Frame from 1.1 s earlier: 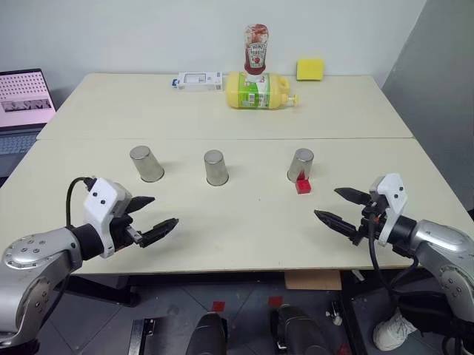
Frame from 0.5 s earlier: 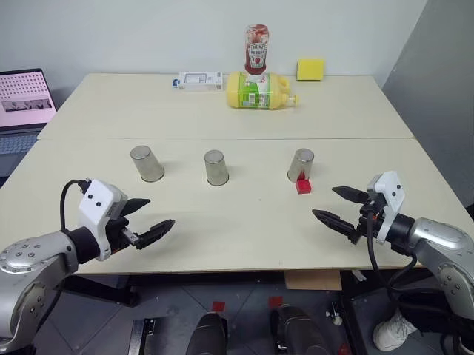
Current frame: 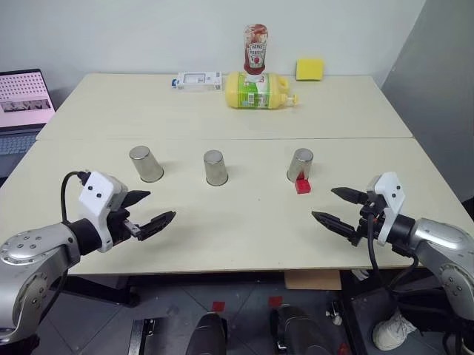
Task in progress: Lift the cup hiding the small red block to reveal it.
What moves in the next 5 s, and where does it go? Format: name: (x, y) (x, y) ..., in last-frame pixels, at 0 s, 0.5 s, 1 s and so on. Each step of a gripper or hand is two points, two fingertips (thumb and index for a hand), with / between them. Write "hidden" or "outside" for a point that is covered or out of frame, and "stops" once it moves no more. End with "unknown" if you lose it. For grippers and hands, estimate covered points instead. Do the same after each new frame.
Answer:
steel cup: (301, 166) (303, 168) (305, 170) (274, 157) (203, 162) (196, 169) (196, 169) (197, 169) (193, 169) (163, 176) (159, 184)
steel cup: (216, 168) (216, 168) (216, 168) (229, 168) (274, 169) (284, 168) stops
small red block: (303, 186) hidden hidden hidden hidden hidden hidden hidden hidden (202, 175) (202, 175)
left gripper: (151, 192)/(176, 212) (152, 194)/(177, 214) (157, 196)/(180, 218) (161, 199)/(182, 222) (159, 194)/(181, 216) (160, 179)/(184, 198) (181, 159)/(203, 174) (194, 154)/(215, 166) (191, 155)/(211, 165) (160, 160)/(180, 170) (156, 166)/(178, 178)
right gripper: (331, 190)/(311, 212) (330, 191)/(310, 214) (329, 193)/(310, 217) (329, 196)/(310, 219) (321, 194)/(303, 219) (303, 189)/(286, 216) (290, 188)/(275, 218) stops
hand on the left: outside outside outside (203, 164)/(190, 150) (260, 184)/(247, 173) outside outside outside outside outside outside
hand on the right: outside outside outside (283, 163)/(262, 158) (264, 151)/(249, 145) (367, 123)/(355, 121) outside outside outside outside outside

